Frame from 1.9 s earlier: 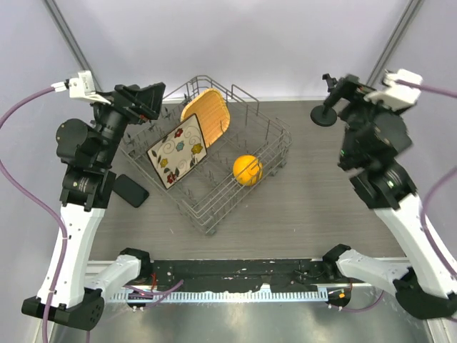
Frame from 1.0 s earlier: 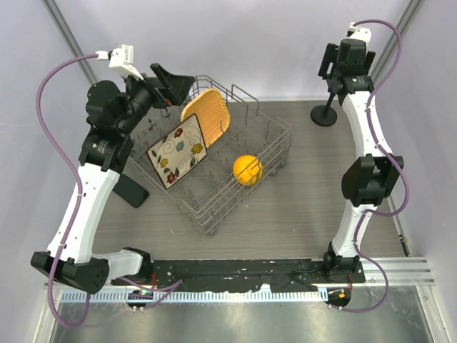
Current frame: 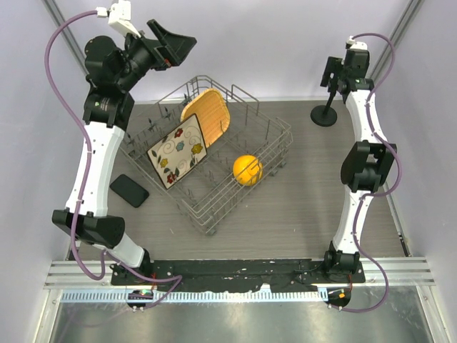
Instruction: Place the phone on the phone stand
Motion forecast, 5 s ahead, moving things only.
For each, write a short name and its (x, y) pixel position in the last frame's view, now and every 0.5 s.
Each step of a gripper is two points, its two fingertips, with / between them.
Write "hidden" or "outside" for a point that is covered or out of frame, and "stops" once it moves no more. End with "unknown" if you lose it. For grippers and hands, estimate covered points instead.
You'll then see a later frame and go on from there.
black phone stand: (326, 104) (326, 104) (326, 104) (326, 104) (325, 118) (326, 132) (326, 134) (326, 148) (324, 151) (318, 166) (317, 174)
robot's left gripper: (175, 43)/(194, 38) (177, 42)/(194, 35) (189, 84)/(201, 74) (159, 130)/(180, 125) (124, 138)/(152, 132) (180, 140)/(193, 133) (186, 119)/(202, 119) (184, 106)/(203, 107) (179, 101)/(200, 98) (140, 157)/(163, 142) (129, 195)/(140, 170)
robot's right gripper: (325, 81)/(347, 84) (324, 86)/(344, 87) (329, 82)/(340, 83) (327, 86)/(333, 86) (329, 102)/(335, 102) (330, 114)/(336, 114) (329, 119)/(335, 120) (332, 130)/(338, 131) (324, 142)/(330, 143) (324, 152)/(331, 152) (323, 157)/(329, 157)

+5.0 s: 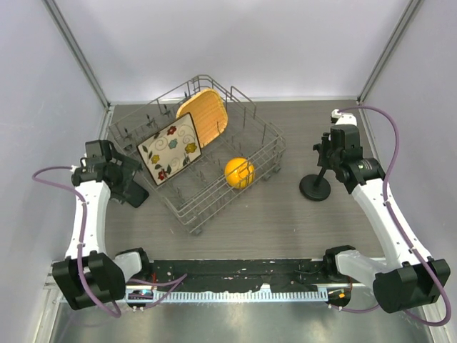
robot's left gripper: (129, 194)/(140, 170) (114, 174)/(129, 151) (113, 194)/(121, 168) (124, 205)/(133, 182) (125, 205)/(135, 183) (126, 206)/(136, 185) (126, 204)/(136, 183) (127, 204)/(136, 183) (126, 202)/(134, 186) (122, 205)/(131, 185) (126, 204)/(135, 182)
robot's right gripper: (323, 157)/(329, 157) (319, 156)/(326, 156) (319, 158)/(325, 158) (319, 162)/(330, 162) (315, 159)/(332, 160) (313, 159)/(330, 160) (312, 160)/(329, 160) stops

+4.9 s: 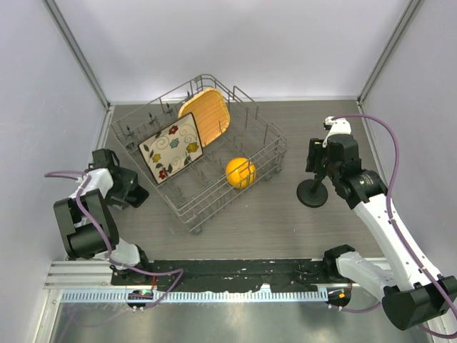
black phone: (129, 191) (129, 191) (129, 191) (129, 194) (128, 195) (128, 197) (127, 205) (122, 205) (105, 185) (112, 137) (163, 99)
robot's left gripper: (126, 205)/(135, 184) (126, 202)/(134, 180) (123, 202)/(132, 181) (123, 203)/(131, 183) (122, 207)/(129, 188) (125, 202)/(128, 191) (121, 211)/(127, 196) (114, 214)/(120, 198) (91, 192)/(95, 172) (100, 144)/(110, 124) (157, 101)/(170, 89)

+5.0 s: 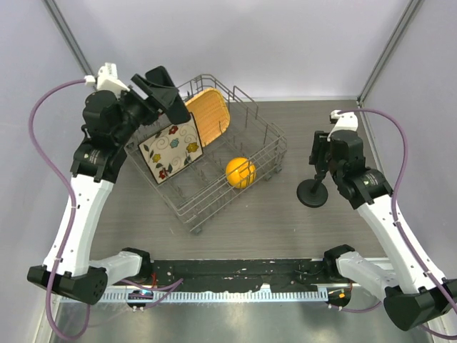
black phone: (169, 96) (212, 106) (241, 137) (241, 139) (241, 141) (249, 165) (250, 184) (252, 188) (252, 187) (237, 173) (246, 172)
robot's left gripper: (162, 100)/(175, 89) (206, 105)/(220, 103) (232, 132)/(251, 139) (233, 135)/(252, 143) (235, 137)/(254, 146) (218, 137)/(238, 151) (246, 182)/(247, 200) (253, 194)/(253, 199) (256, 186)/(256, 188) (238, 172)/(239, 175) (251, 169)/(252, 172)
robot's right gripper: (315, 150)/(332, 151) (295, 103)/(310, 105) (248, 107)/(260, 107) (247, 121)/(258, 121) (247, 129)/(249, 128) (256, 141)/(258, 139) (252, 176)/(252, 173) (255, 175)/(255, 172) (253, 176)/(253, 173) (258, 198)/(257, 181) (242, 186)/(242, 185)

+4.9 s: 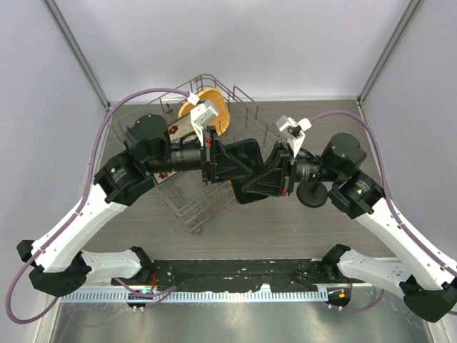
black phone: (246, 171) (245, 178) (239, 171) (214, 153) (206, 163) (212, 165) (218, 168) (223, 177) (226, 184) (226, 187) (230, 184)
black phone stand: (314, 183) (314, 183) (314, 183) (314, 183) (315, 183) (317, 181) (313, 183) (278, 207) (254, 220) (255, 214) (257, 213)
robot's left gripper: (251, 168)/(252, 171) (253, 165)/(255, 170) (249, 159)/(250, 161) (215, 140)/(218, 142) (208, 150)/(212, 151) (215, 153)/(219, 154) (222, 155)/(225, 157) (230, 163)/(232, 165) (230, 176)/(232, 179) (231, 177)/(233, 180) (237, 174)/(239, 176)
robot's right gripper: (243, 186)/(242, 184) (241, 192)/(241, 190) (242, 188)/(246, 177) (311, 176)/(330, 180) (322, 170)/(338, 174) (318, 175)/(328, 176) (322, 172)/(329, 172) (292, 190)/(298, 188) (262, 211)/(266, 206) (269, 207)/(280, 195) (276, 204)/(287, 200)

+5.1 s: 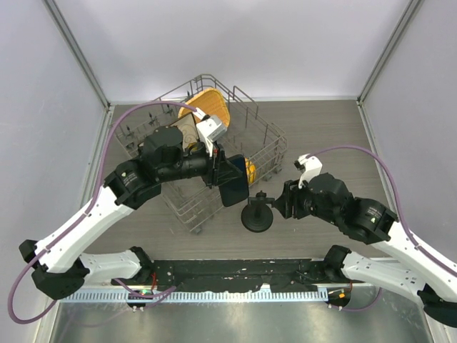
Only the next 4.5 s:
black phone: (233, 181) (235, 181) (241, 185) (247, 195) (258, 212) (264, 212) (269, 211) (272, 211) (270, 210) (268, 210)
black phone stand: (257, 213) (257, 213) (257, 213) (256, 214) (253, 218) (251, 219) (248, 220) stops
robot's left gripper: (240, 170)/(242, 172) (241, 170)/(243, 172) (249, 174)/(251, 177) (253, 179)/(255, 181) (267, 216)/(266, 220) (281, 219)/(279, 223) (284, 216)/(282, 220) (282, 210)/(280, 213) (280, 210)/(278, 213) (278, 209)/(276, 212)
robot's right gripper: (274, 203)/(285, 200) (269, 204)/(278, 201) (269, 205)/(275, 202) (274, 203)/(274, 203) (269, 204)/(270, 203) (267, 200)/(268, 199) stops

